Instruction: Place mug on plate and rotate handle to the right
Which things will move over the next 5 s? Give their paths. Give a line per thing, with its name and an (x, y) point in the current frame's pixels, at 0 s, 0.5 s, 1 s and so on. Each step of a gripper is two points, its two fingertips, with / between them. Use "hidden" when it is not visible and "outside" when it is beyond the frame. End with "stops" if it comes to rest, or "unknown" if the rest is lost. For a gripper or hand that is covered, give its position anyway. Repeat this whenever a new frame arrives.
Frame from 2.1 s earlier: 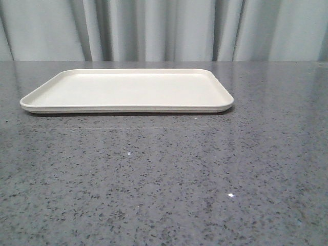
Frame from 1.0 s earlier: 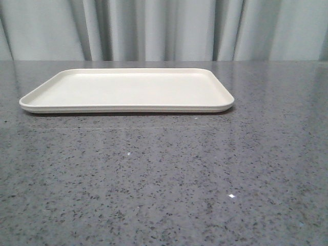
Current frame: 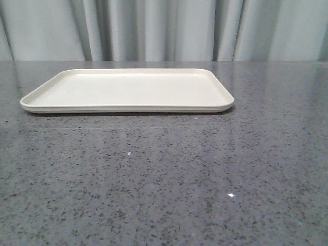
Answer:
white smiley mug with black handle: hidden hidden hidden hidden hidden hidden (101, 20) (130, 47) (139, 63) (133, 69) (134, 71)
left gripper: outside outside outside outside outside outside outside (104, 41)/(109, 39) (114, 54)/(119, 52) (109, 58)/(115, 57) (109, 62)/(116, 60)

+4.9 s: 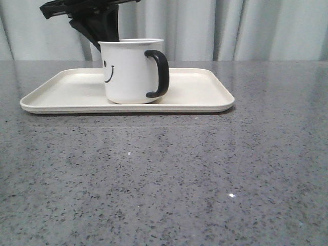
white smiley mug with black handle: (134, 71) (133, 71) (133, 71) (133, 71) (133, 71) (133, 71) (133, 71) (133, 71) (133, 71) (133, 71) (137, 54)
left gripper: (110, 60)/(115, 59) (104, 68)/(117, 64) (89, 50)/(130, 46) outside outside outside outside outside outside outside outside
right gripper: outside outside outside outside outside outside outside (198, 3)/(241, 0) (135, 38)/(182, 42) (137, 52)/(174, 55) (142, 37)/(167, 39)

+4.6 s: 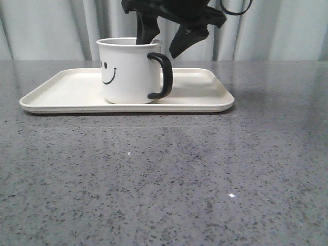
white smiley mug with black handle: (133, 71) (138, 50) (143, 29) (133, 42) (127, 56) (131, 53) (131, 68) (131, 68) (133, 68) (129, 70) (127, 71)
right gripper: (137, 54)/(173, 57) (143, 32)/(165, 35) (149, 11)/(157, 12) (131, 18)/(136, 17) (118, 33)/(124, 32) (123, 30)/(129, 29) (124, 46)/(129, 45) (123, 46)/(130, 44) (123, 45)/(132, 44) outside outside

